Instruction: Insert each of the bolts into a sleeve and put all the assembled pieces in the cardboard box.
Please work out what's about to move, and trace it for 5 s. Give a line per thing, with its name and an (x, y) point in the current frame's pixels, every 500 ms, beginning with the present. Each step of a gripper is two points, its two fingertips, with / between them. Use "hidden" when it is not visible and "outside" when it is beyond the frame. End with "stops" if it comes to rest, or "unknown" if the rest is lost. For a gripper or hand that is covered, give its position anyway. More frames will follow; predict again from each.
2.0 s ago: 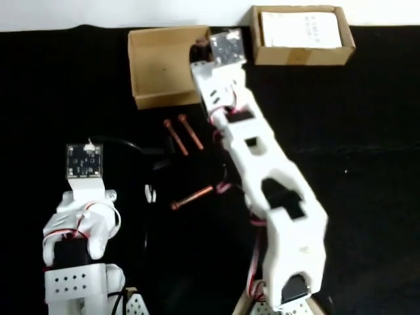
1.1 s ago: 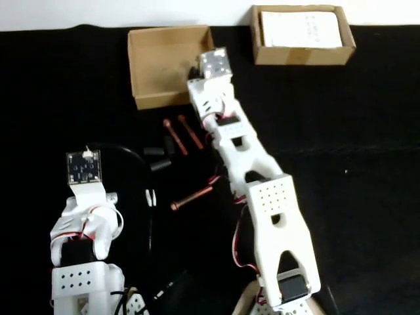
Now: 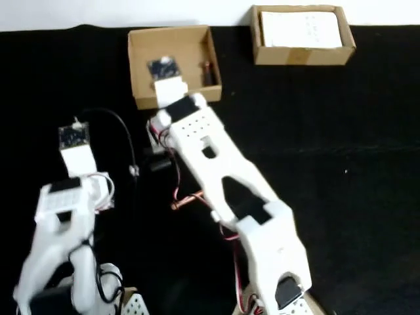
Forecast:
black sleeve: (154, 152) hidden (140, 154) stops
right gripper: (164, 144)/(184, 138) (159, 151)/(179, 143) (165, 150)/(181, 144) (174, 148)/(185, 144) (178, 148)/(188, 144) (181, 148)/(190, 144) (185, 148)/(194, 143) (186, 150)/(196, 144) (193, 146)/(202, 141) (197, 156)/(206, 150) (200, 168)/(209, 162)

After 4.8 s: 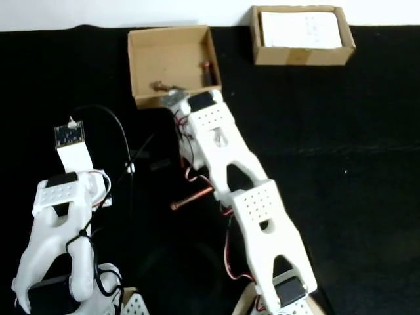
copper bolt: (182, 147) hidden hidden hidden (181, 146) (181, 146) (181, 146) (181, 146) (181, 146) (177, 136) (172, 123)
left gripper: (88, 188)/(102, 186) (88, 188)/(102, 186) (88, 188)/(102, 186) (88, 187)/(103, 184) (107, 171)/(123, 170) (150, 144)/(170, 145) (172, 137)/(192, 139) (169, 138)/(189, 139) (173, 141)/(188, 142) (174, 131)/(182, 133) (169, 118)/(178, 120)
right gripper: (199, 161)/(208, 156) (201, 177)/(211, 171) (200, 173)/(209, 167) (224, 143)/(234, 138) (253, 140)/(264, 136) (273, 181)/(284, 179) (268, 208)/(279, 207) (268, 209)/(278, 209) (268, 209)/(278, 209) (268, 199)/(279, 199) (256, 180)/(269, 178)

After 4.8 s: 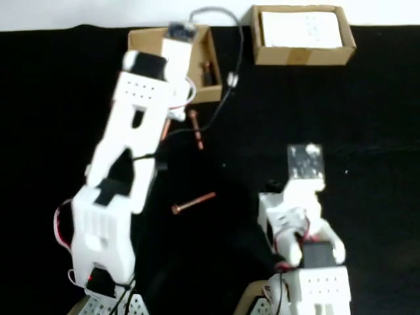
copper bolt: (169, 121) (176, 126) (183, 130) (195, 125) (207, 118) (222, 118) (222, 120) (213, 137) (212, 157) (221, 146) (221, 104)
black sleeve: (274, 186) (246, 172) (218, 158) (212, 156) (213, 157) hidden hidden hidden (212, 166) (221, 151) (221, 110)
left gripper: (167, 114)/(175, 117) (172, 123)/(181, 126) (177, 131)/(188, 135) (189, 127)/(199, 131) (202, 118)/(212, 123) (216, 118)/(226, 123) (217, 120)/(227, 125) (208, 139)/(218, 144) (197, 152)/(215, 166) (140, 175)/(159, 185) (98, 192)/(116, 196)
right gripper: (268, 184)/(280, 184) (238, 173)/(252, 169) (208, 162)/(224, 155) (203, 160)/(219, 152) (203, 161)/(220, 153) (203, 161)/(220, 153) (202, 161)/(219, 153) (203, 161)/(219, 153) (204, 163)/(220, 156) (212, 148)/(230, 141) (210, 107)/(229, 103)

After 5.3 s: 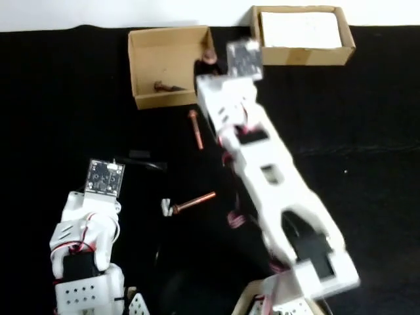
copper bolt: (209, 60) (196, 65) (184, 70) (169, 75) (164, 78) stops
black sleeve: (209, 66) hidden hidden (169, 79) (169, 80) (170, 81) (170, 81) (170, 81) (170, 81) (170, 81) hidden
copper bolt: (193, 203) (193, 203) (193, 203) (193, 203) (193, 203) (195, 206) (197, 208) (198, 210) stops
black sleeve: (157, 166) (157, 166) (157, 166) (157, 166) hidden hidden hidden hidden hidden (173, 147) (173, 147)
left gripper: (98, 194)/(114, 196) (97, 193)/(112, 195) (96, 193)/(110, 194) (93, 193)/(107, 193) stops
right gripper: (200, 63)/(217, 62) (191, 64)/(208, 62) (182, 65)/(199, 62) (173, 92)/(192, 87) (160, 142)/(178, 133) (153, 171)/(169, 159) (152, 176)/(166, 163) (158, 172)/(170, 160) (169, 165)/(179, 156) (202, 171)/(211, 165) (190, 154)/(202, 146)

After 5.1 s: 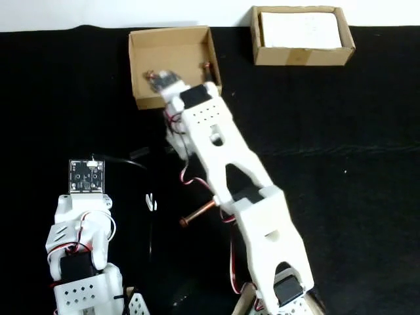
black sleeve: (173, 147) hidden hidden hidden (175, 152) (176, 175) (177, 189) hidden hidden hidden hidden
left gripper: (91, 192)/(104, 192) (91, 192)/(104, 192) (91, 192)/(104, 192) (91, 192)/(104, 192) (91, 192)/(104, 192) (91, 192)/(104, 192) (80, 192)/(93, 191) (71, 193)/(83, 190) stops
right gripper: (186, 149)/(198, 140) (162, 148)/(179, 144) (160, 148)/(178, 148) (166, 145)/(183, 148) (175, 142)/(189, 145) (183, 155)/(196, 155) (190, 159)/(202, 151) (185, 179)/(192, 164) (179, 198)/(180, 181) (178, 199)/(176, 183) (178, 198)/(176, 185)

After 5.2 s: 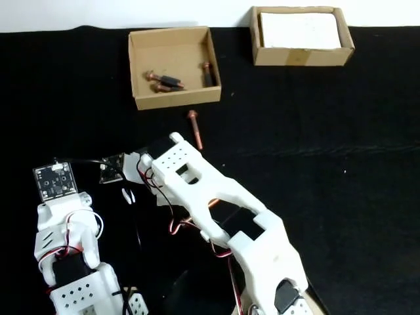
left gripper: (70, 193)/(82, 190) (70, 193)/(82, 190) (72, 192)/(84, 189) (74, 191)/(86, 188) (77, 190)/(89, 188) (77, 190)/(89, 188) (88, 190)/(101, 189) (108, 135)/(128, 137) (133, 134)/(153, 136) (158, 133)/(178, 134) (182, 132)/(203, 133)
right gripper: (178, 197)/(176, 186) (180, 192)/(178, 181) (213, 167)/(218, 160) (229, 162)/(239, 158) (224, 165)/(233, 161) (230, 167)/(239, 163) (261, 161)/(271, 159) (299, 169)/(309, 168) (297, 176)/(307, 176) (295, 184)/(306, 183) (293, 191)/(304, 191)

